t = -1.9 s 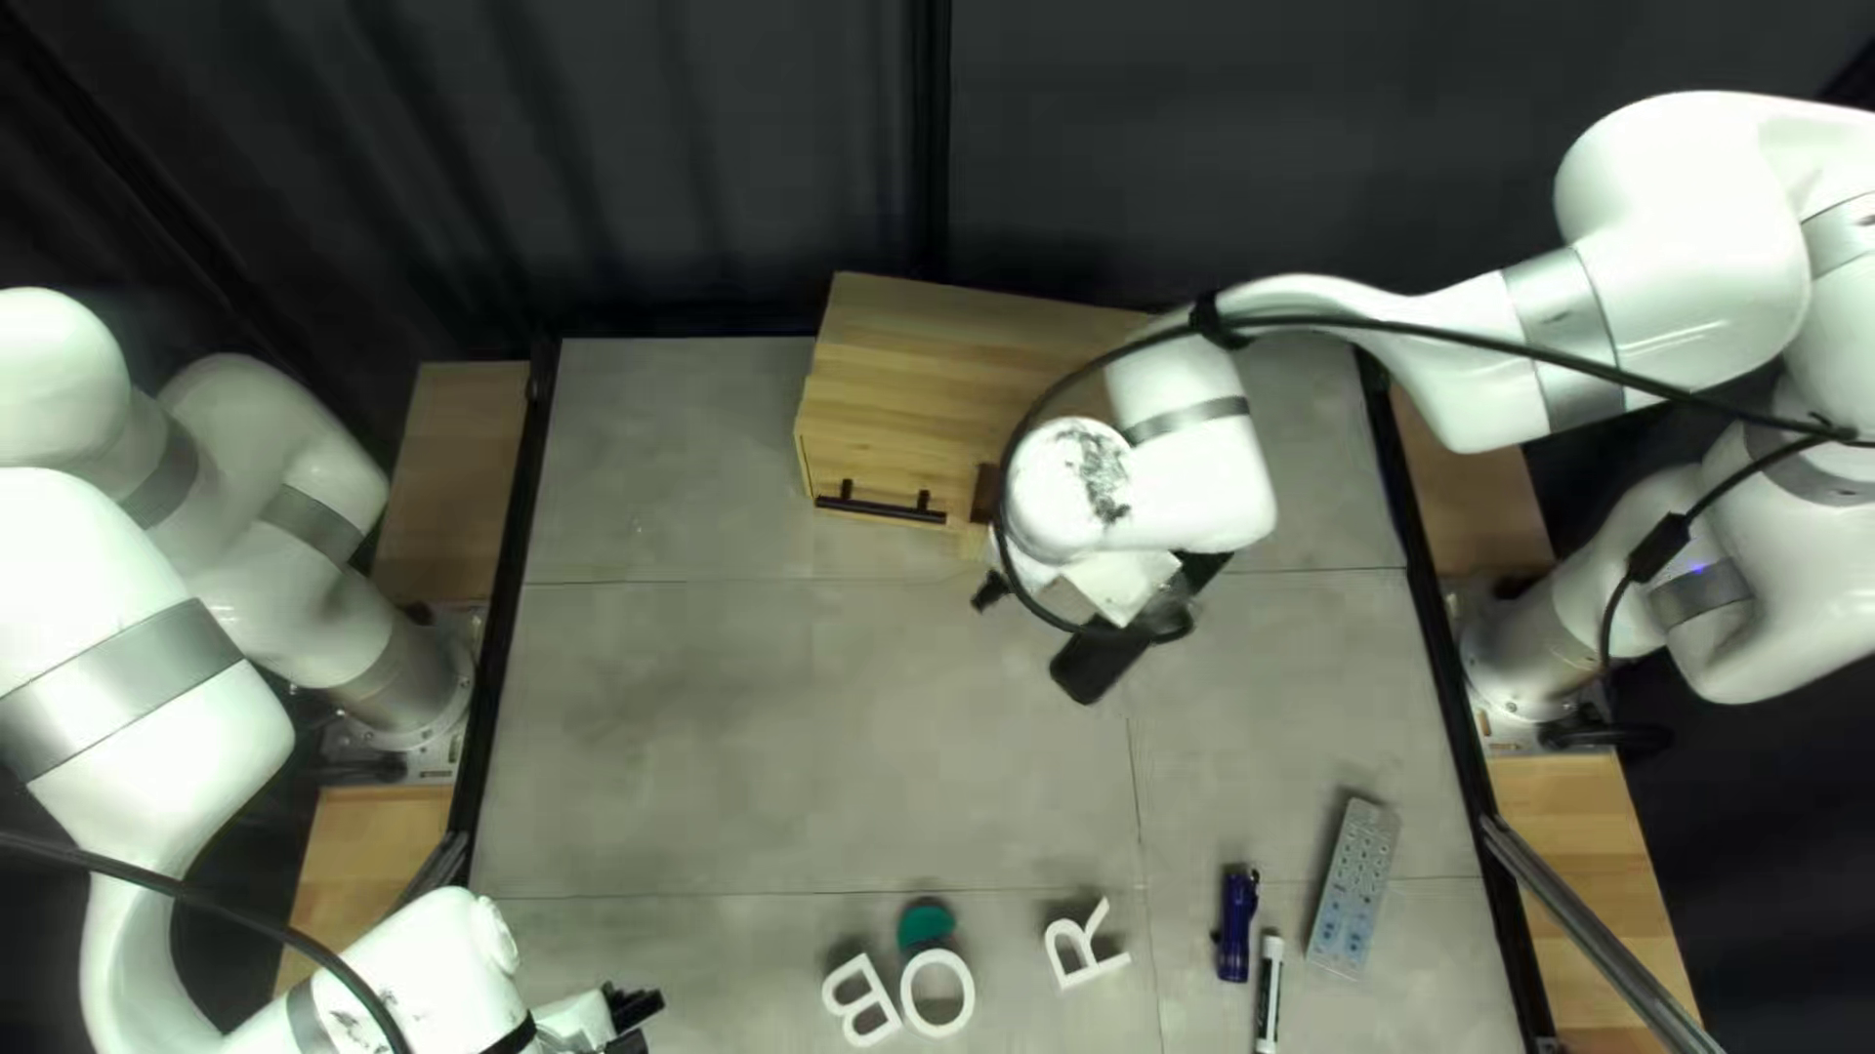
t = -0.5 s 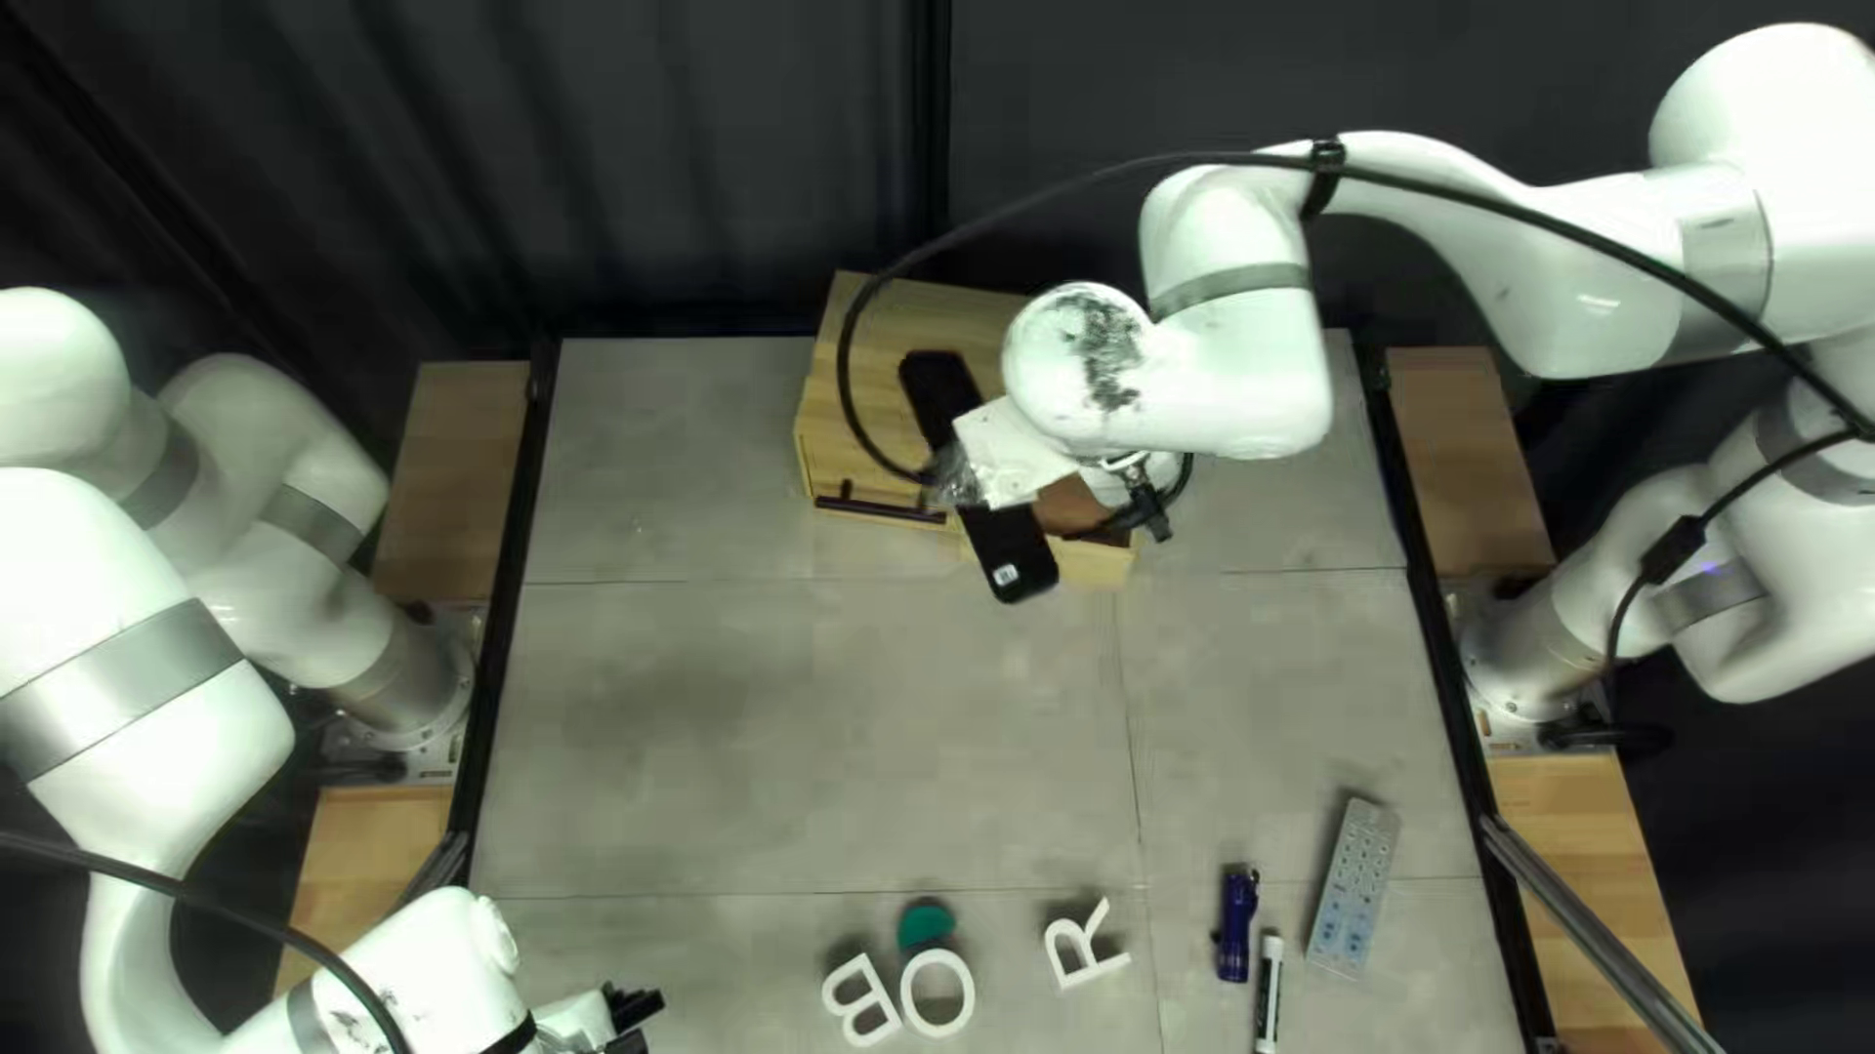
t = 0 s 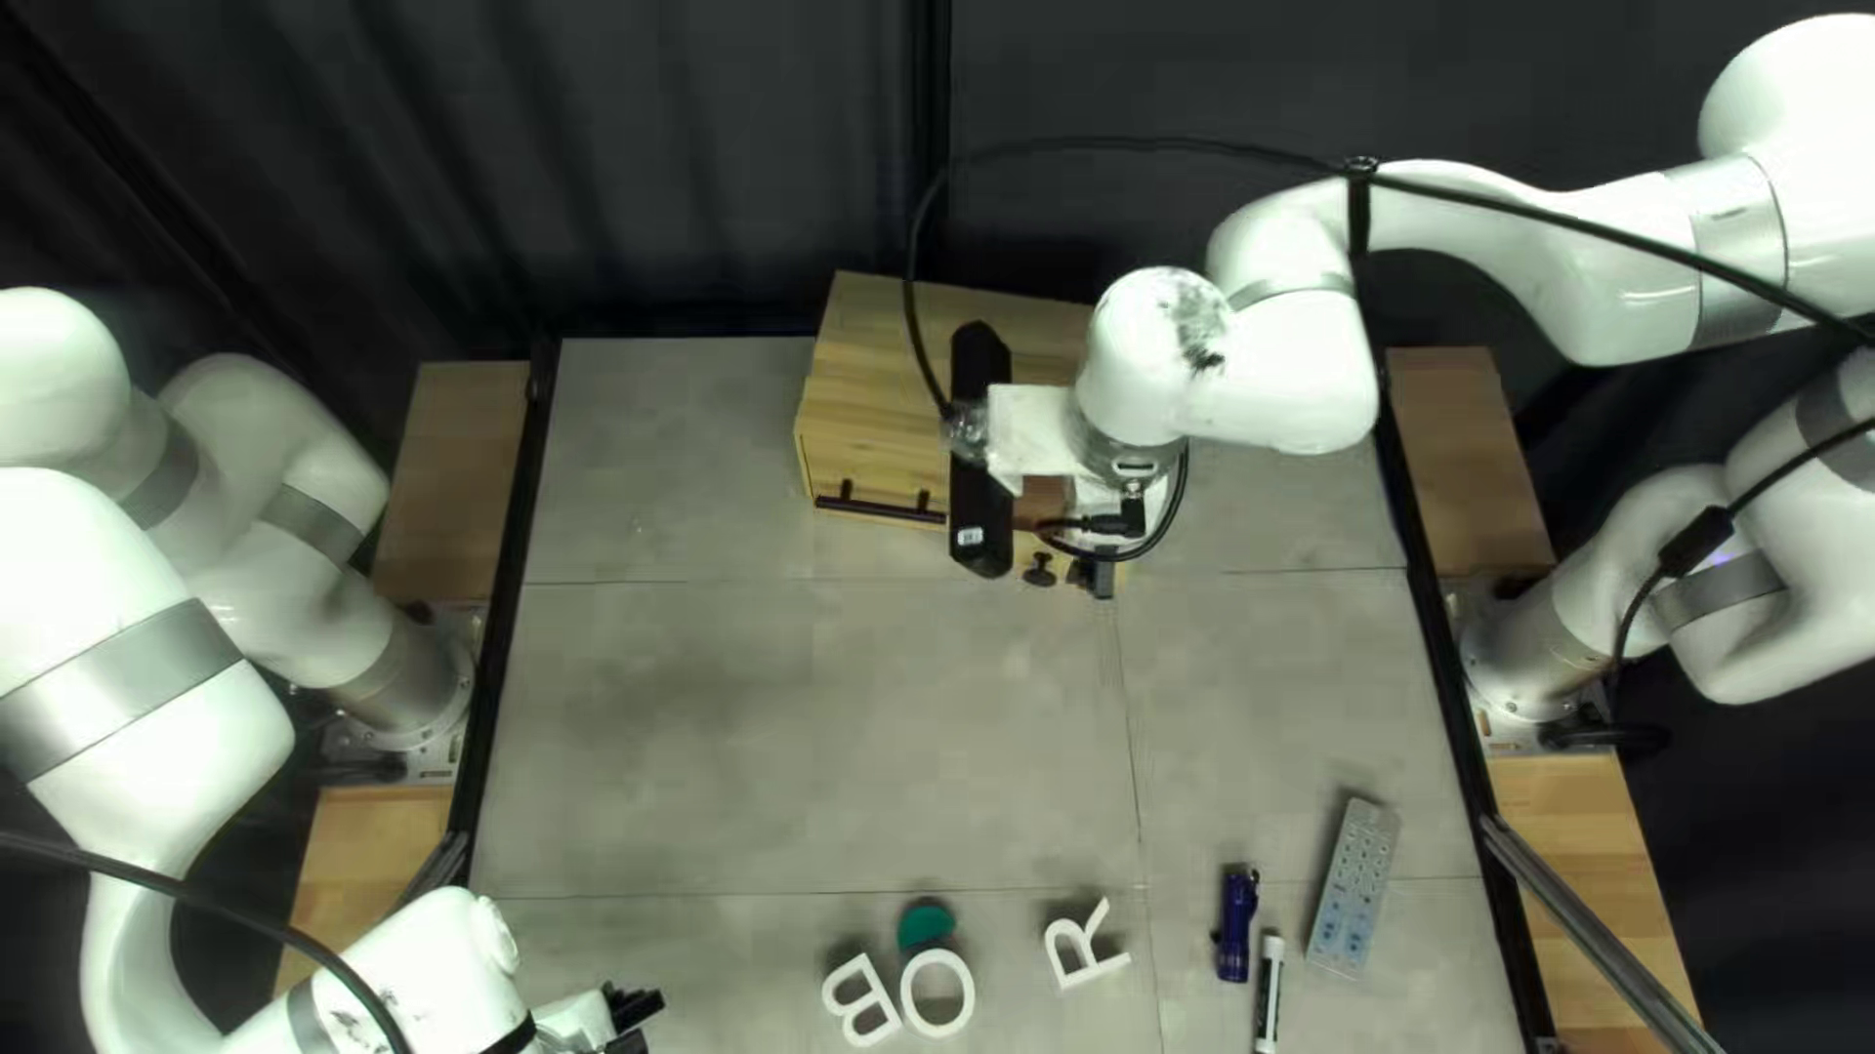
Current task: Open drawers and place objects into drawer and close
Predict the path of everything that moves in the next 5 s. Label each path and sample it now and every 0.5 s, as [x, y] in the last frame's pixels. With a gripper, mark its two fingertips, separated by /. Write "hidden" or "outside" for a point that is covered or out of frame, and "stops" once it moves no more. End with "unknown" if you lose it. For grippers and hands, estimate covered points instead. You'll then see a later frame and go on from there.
right gripper: [1090, 515]/[1090, 533] [1057, 521]/[1057, 539] [1052, 519]/[1052, 536] [1043, 512]/[1043, 530] [1040, 509]/[1037, 527] [1040, 513]/[1037, 530] [1040, 519]/[1037, 537] [1040, 526]/[1037, 544] [1039, 536]/[1036, 553] [1033, 549]/[1031, 566] [1029, 561]/[1029, 579]

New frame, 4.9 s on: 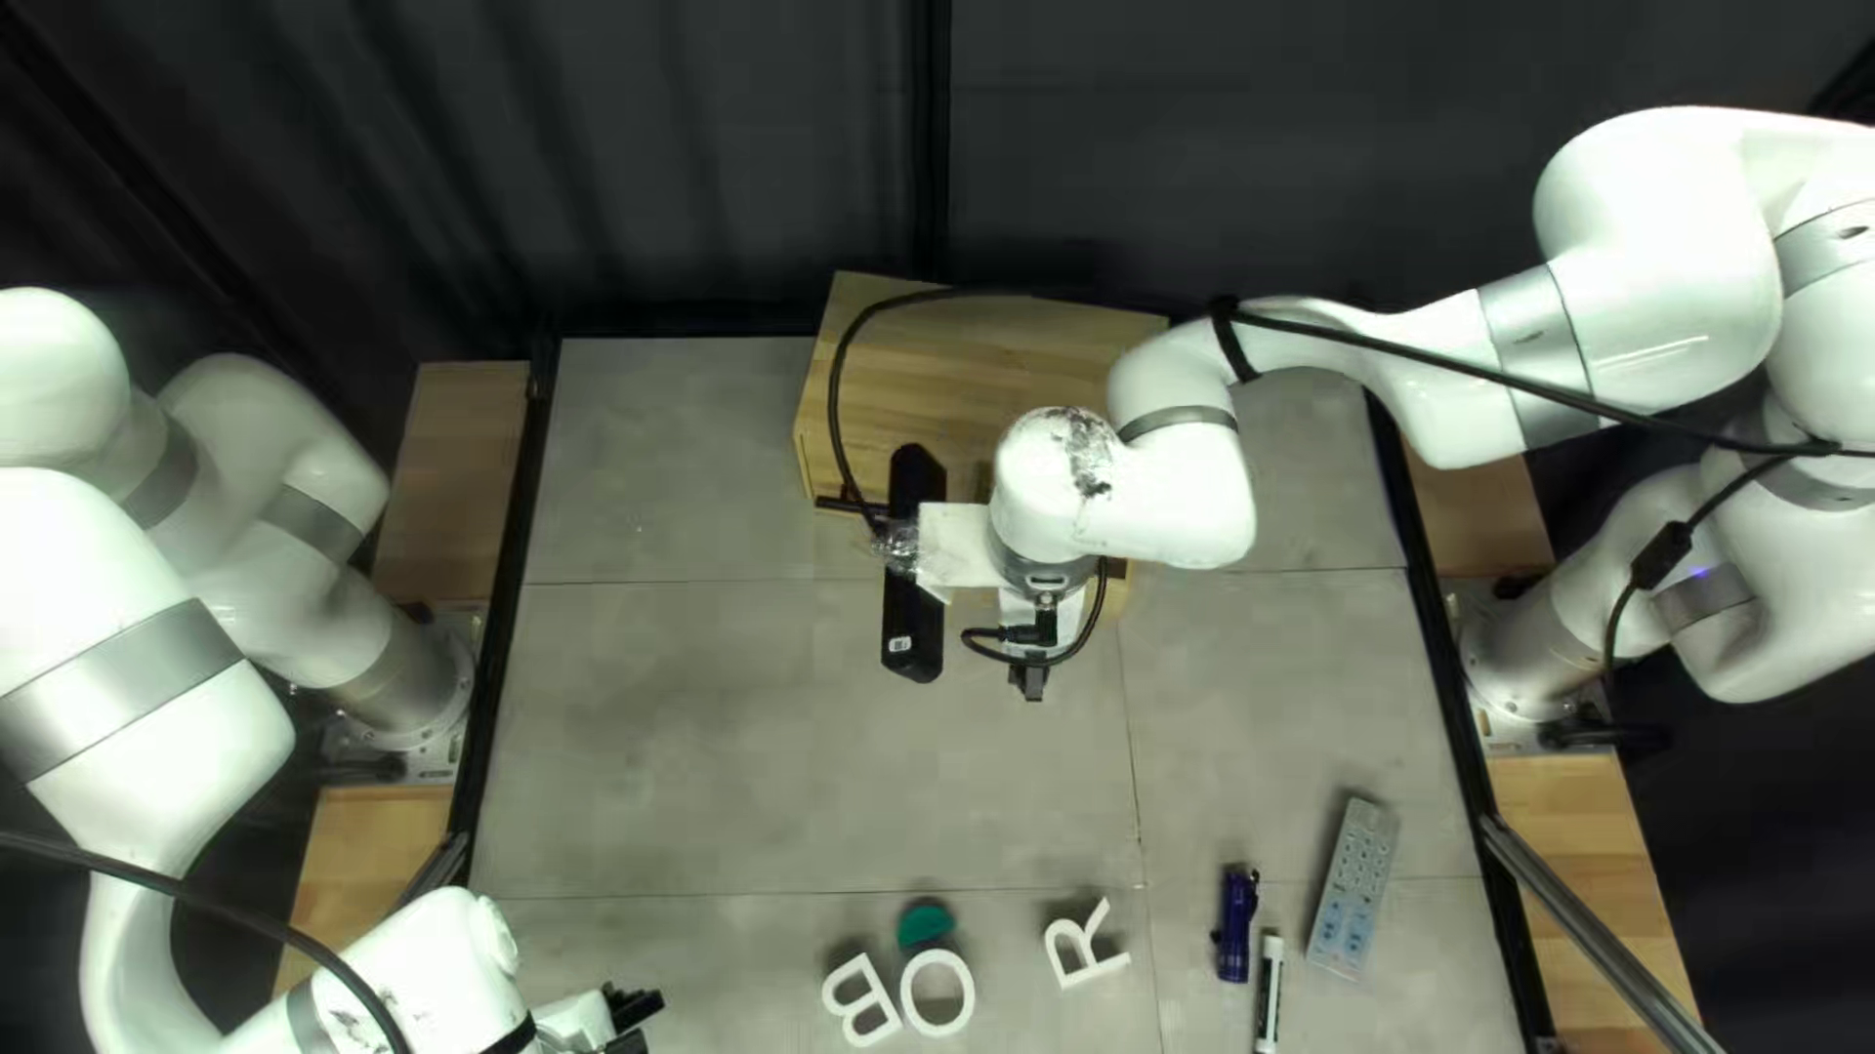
right gripper: [1028, 565]/[1028, 583] [1031, 550]/[1031, 568] [1027, 552]/[1026, 569] [1024, 553]/[1021, 571] [1019, 566]/[1017, 584] [1023, 584]/[1021, 602] [1118, 702]/[1136, 723] [1249, 828]/[1348, 887] [1273, 851]/[1375, 908] [1306, 922]/[1416, 970] [1322, 941]/[1431, 985]

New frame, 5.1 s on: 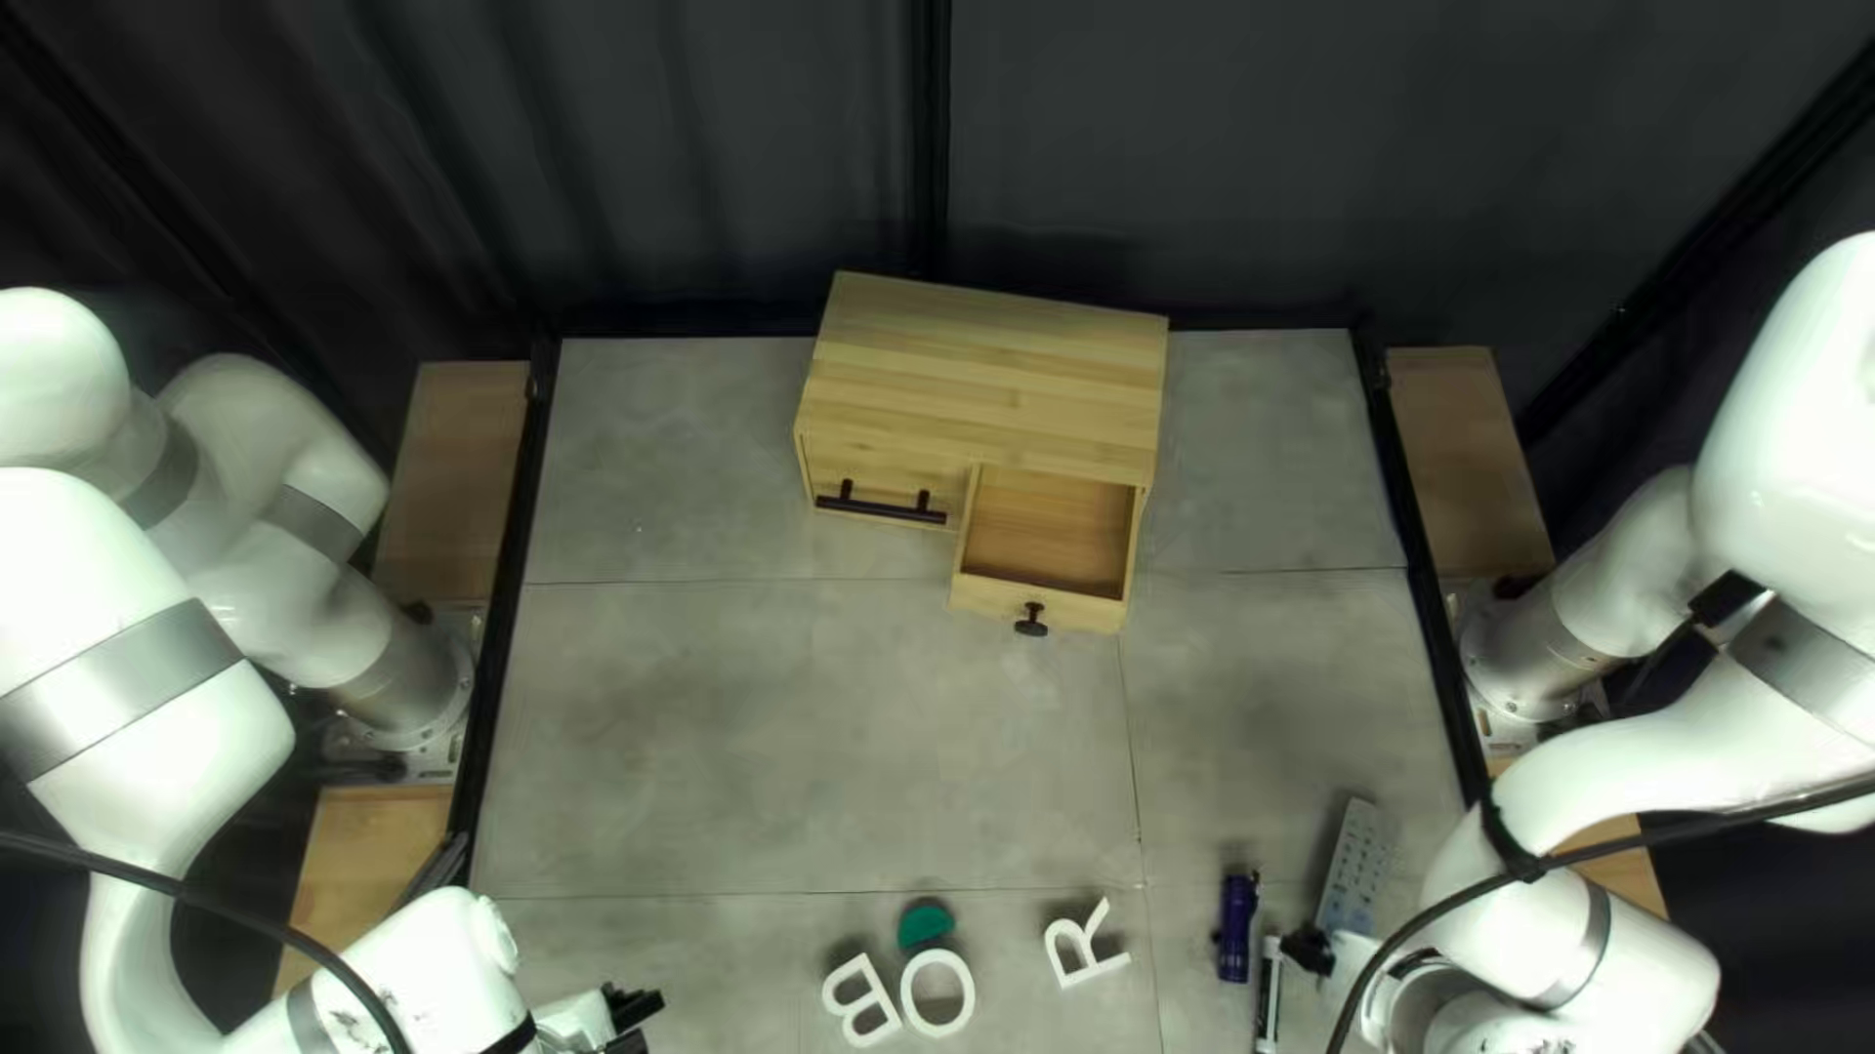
right gripper: [1324, 943]/[1433, 987] [1318, 919]/[1426, 957] [1308, 911]/[1415, 947] [1304, 905]/[1397, 935] [1315, 902]/[1373, 919] [1294, 862]/[1352, 880] [1194, 751]/[1254, 769] [1095, 640]/[1156, 658] [1019, 557]/[1081, 575] [1018, 557]/[1079, 573] [1013, 547]/[1072, 561]

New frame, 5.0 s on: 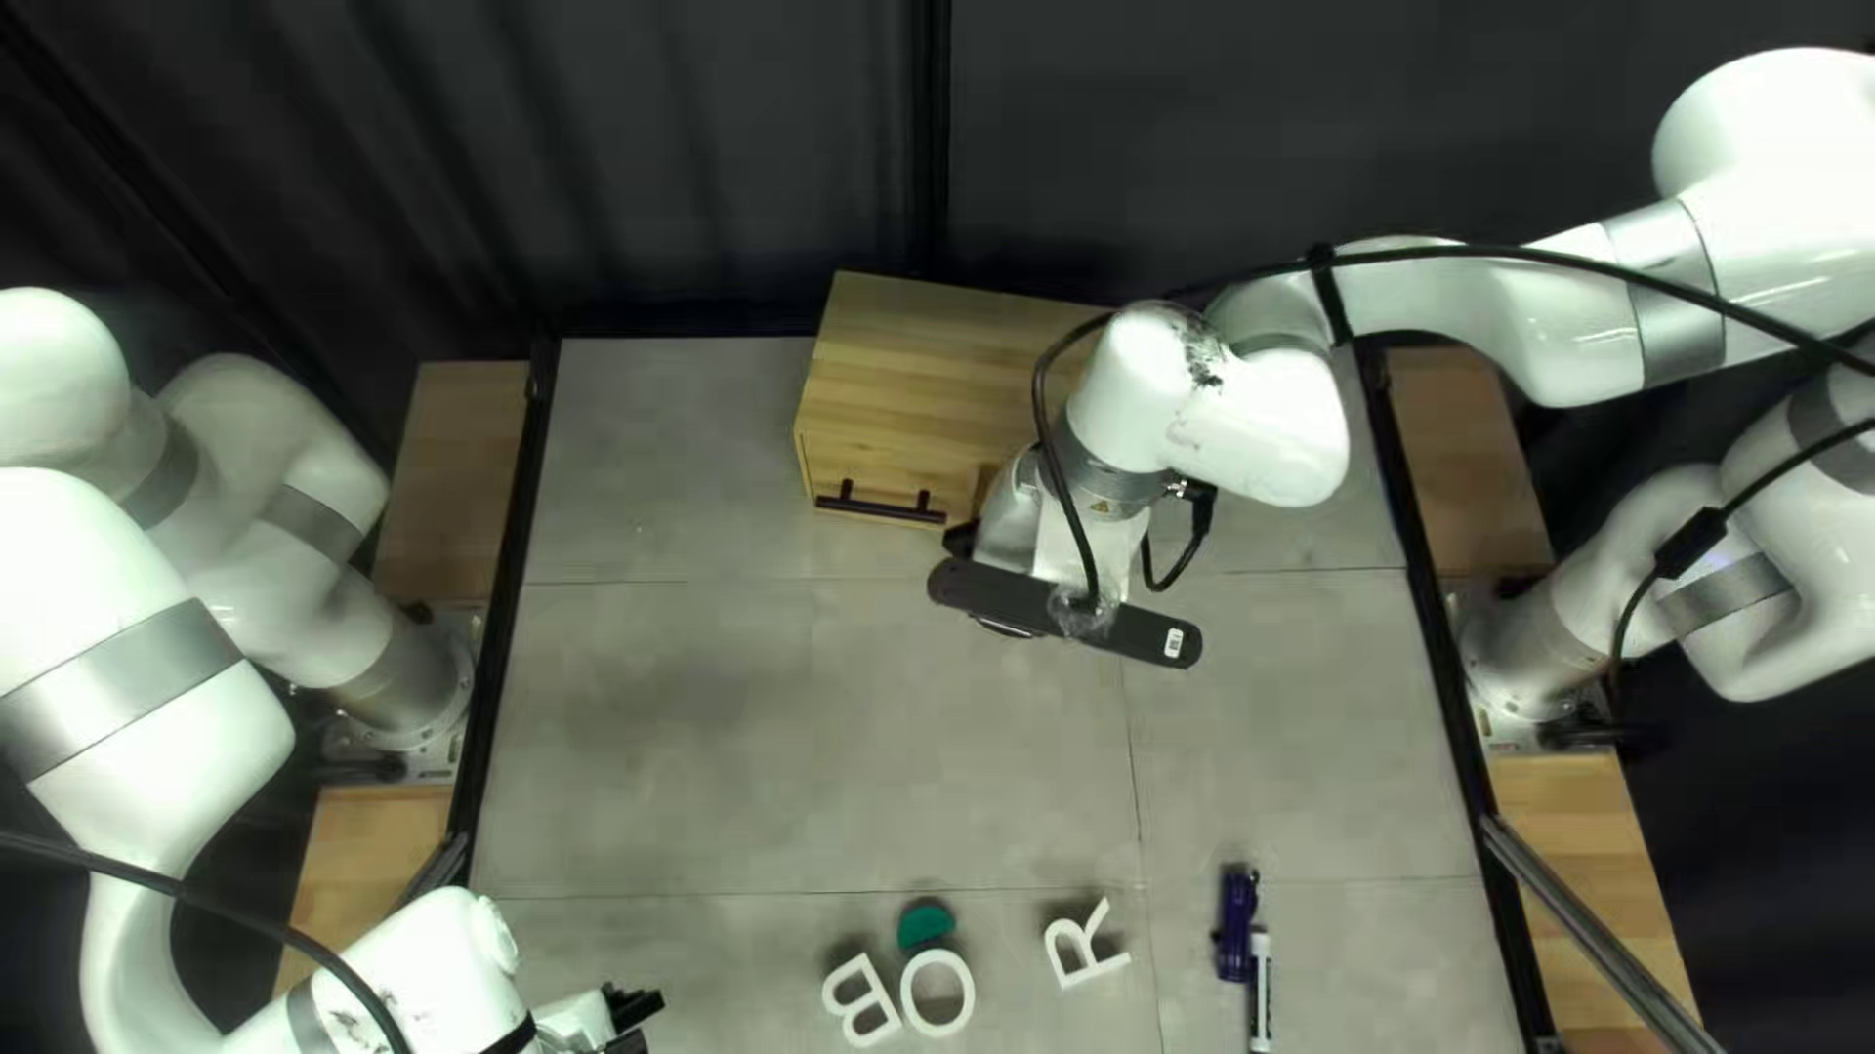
right gripper: [1014, 547]/[1072, 562] [1011, 542]/[1069, 553] [1008, 536]/[1066, 545] [1007, 537]/[1065, 544] [1006, 538]/[1064, 543] [1005, 539]/[1064, 542] [1004, 539]/[1062, 542] [1002, 539]/[1061, 542] [997, 535]/[1077, 539] [990, 530]/[1101, 536] [1012, 543]/[1135, 551]

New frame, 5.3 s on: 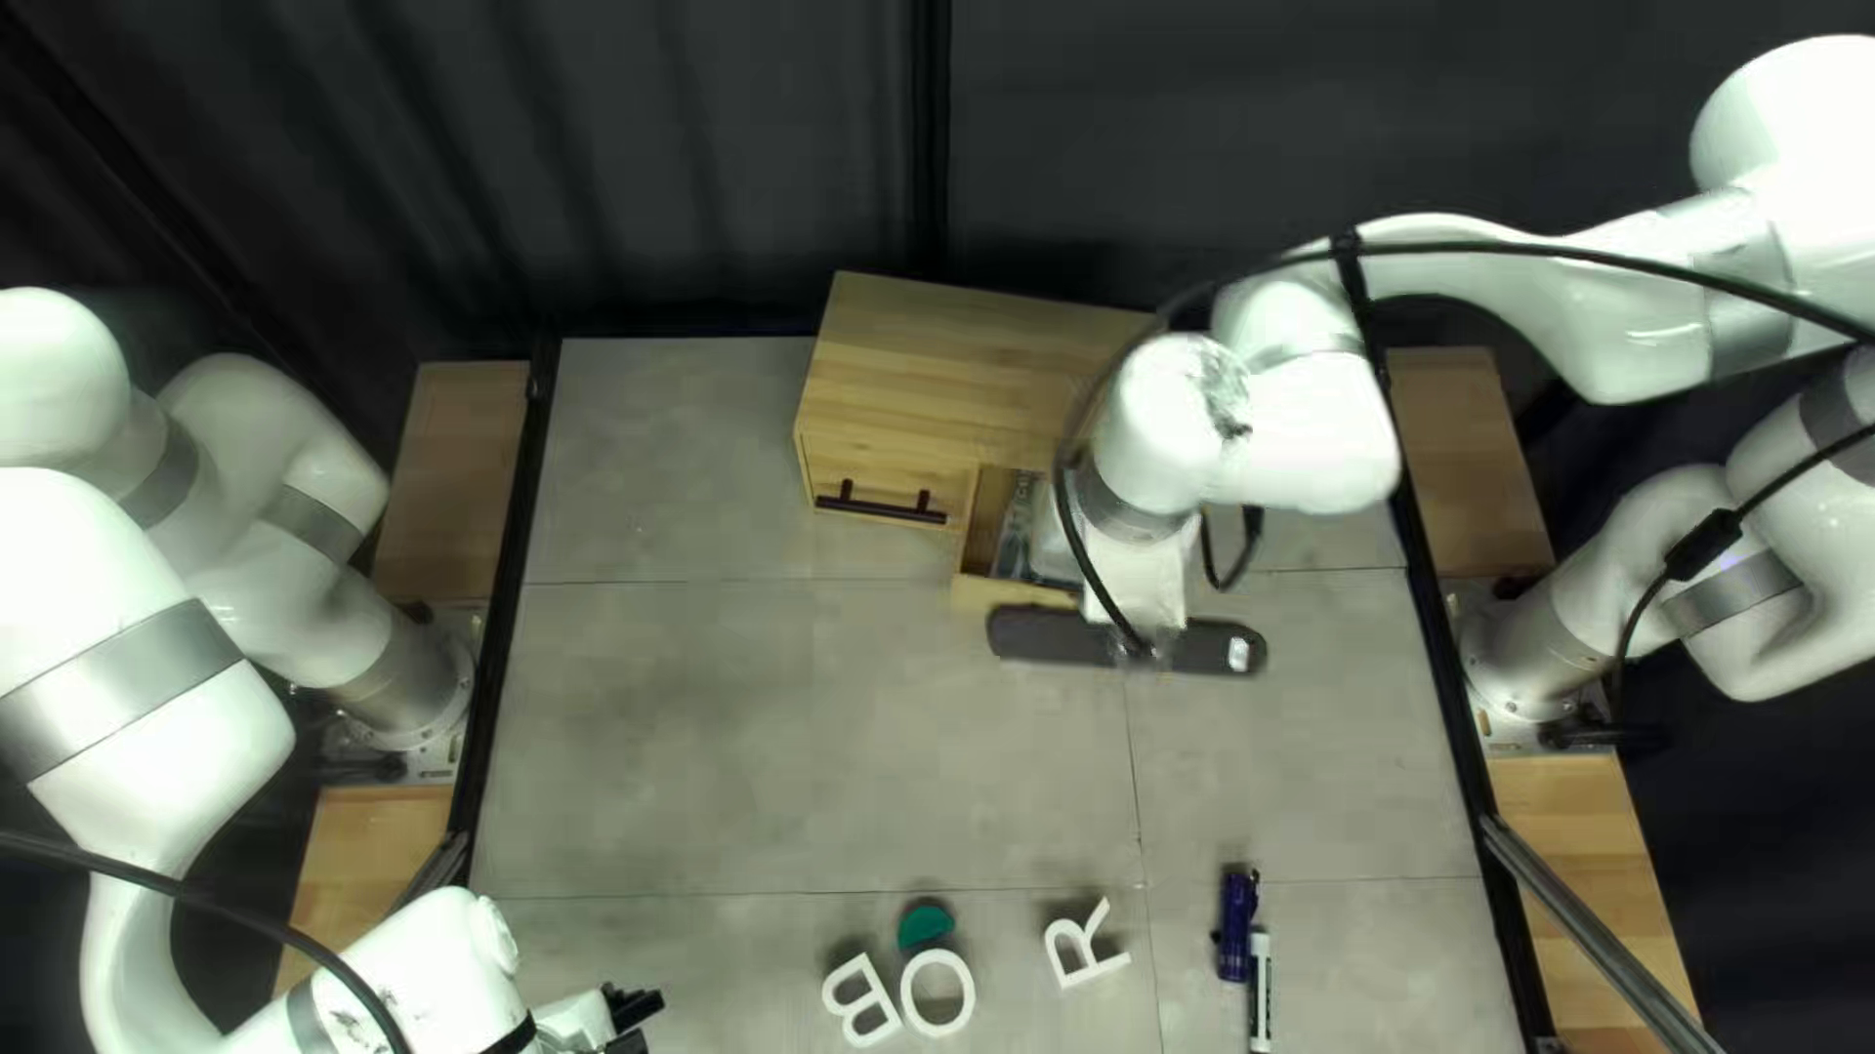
right gripper: [1046, 559]/[1169, 571] [1105, 697]/[1220, 743] [1112, 732]/[1208, 799] [1117, 763]/[1194, 851] [1113, 812]/[1173, 913] [1100, 882]/[1146, 987] [1079, 888]/[1120, 990] [1066, 897]/[1107, 992] [1073, 914]/[1100, 973] [1115, 878]/[1148, 932] [1101, 753]/[1145, 794]

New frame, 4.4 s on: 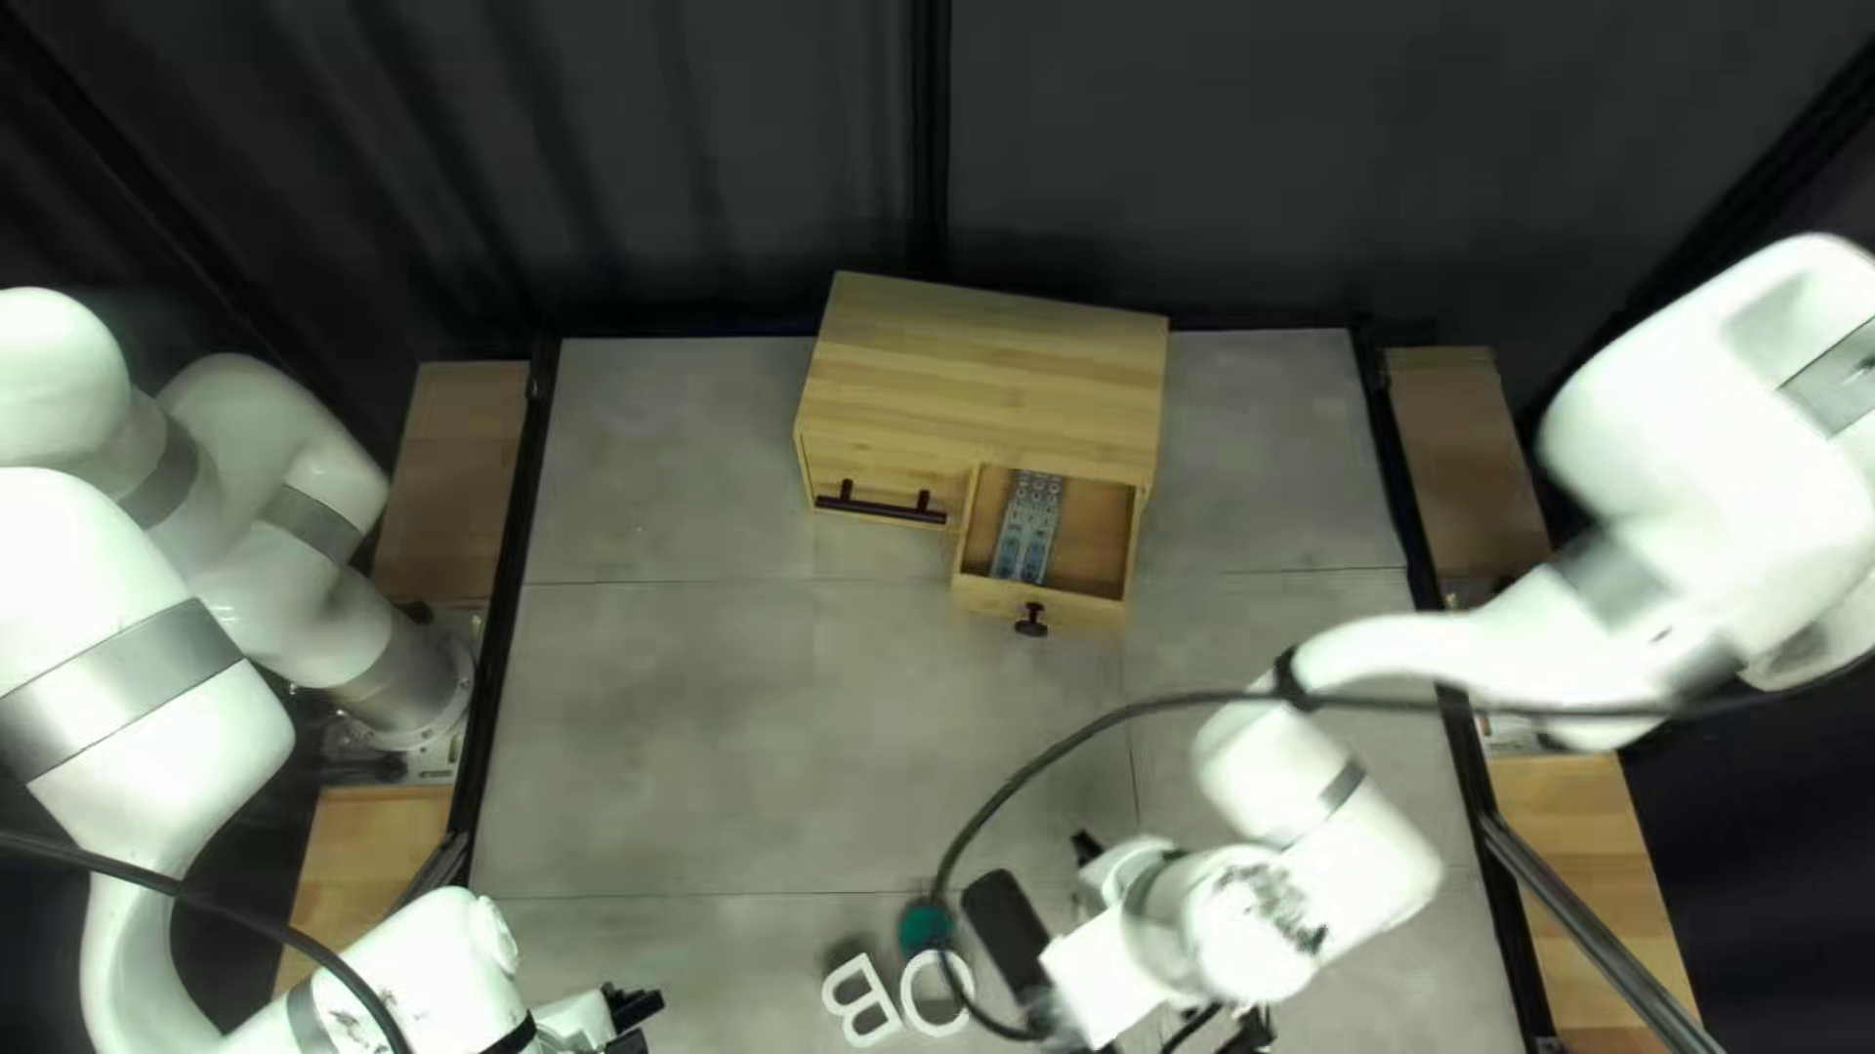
right gripper: [1116, 893]/[1148, 949] [1102, 768]/[1145, 810] [1089, 644]/[1142, 672] [1074, 558]/[1133, 578] [1050, 543]/[1146, 576] [1054, 544]/[1159, 584] [1098, 658]/[1203, 696] [1147, 786]/[1251, 821] [1192, 904]/[1294, 936] [1186, 895]/[1289, 923] [1180, 887]/[1283, 911]

